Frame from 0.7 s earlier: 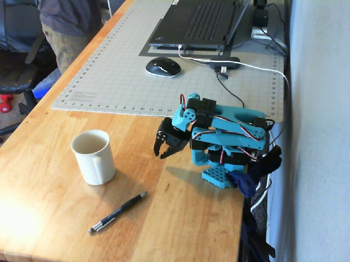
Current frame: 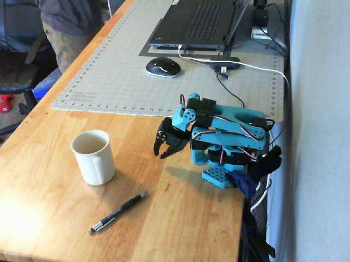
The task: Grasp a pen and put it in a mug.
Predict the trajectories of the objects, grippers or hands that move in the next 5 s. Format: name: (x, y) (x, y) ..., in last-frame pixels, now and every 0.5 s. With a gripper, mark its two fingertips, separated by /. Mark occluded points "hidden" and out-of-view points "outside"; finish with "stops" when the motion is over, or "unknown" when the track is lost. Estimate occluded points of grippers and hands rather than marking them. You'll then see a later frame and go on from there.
black and silver pen: (118, 213) (118, 213) (118, 213) (118, 213) (118, 213) (121, 211) (124, 209) (123, 203) (103, 176) (68, 129) (60, 113)
black robot gripper: (156, 156)/(161, 158) (147, 153)/(155, 160) (138, 155)/(149, 165) (131, 176)/(139, 187) (124, 197)/(130, 209) (126, 201)/(130, 212) (129, 202)/(133, 209) (129, 198)/(131, 204) (109, 175)/(111, 181) (71, 132)/(72, 139) (64, 116)/(63, 122)

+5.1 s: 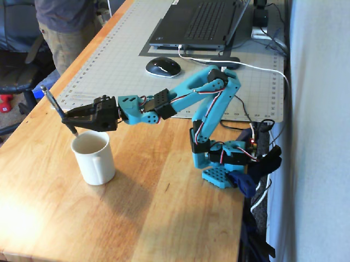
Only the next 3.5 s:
black and silver pen: (60, 112) (69, 119) (76, 129) (80, 140) (85, 152) stops
black robot gripper: (63, 115)/(62, 121) (73, 121)/(71, 127) (81, 123)/(80, 129) (89, 122)/(88, 128) (96, 121)/(96, 127) (130, 137)/(133, 141) (147, 150)/(151, 153) (156, 156)/(160, 159)

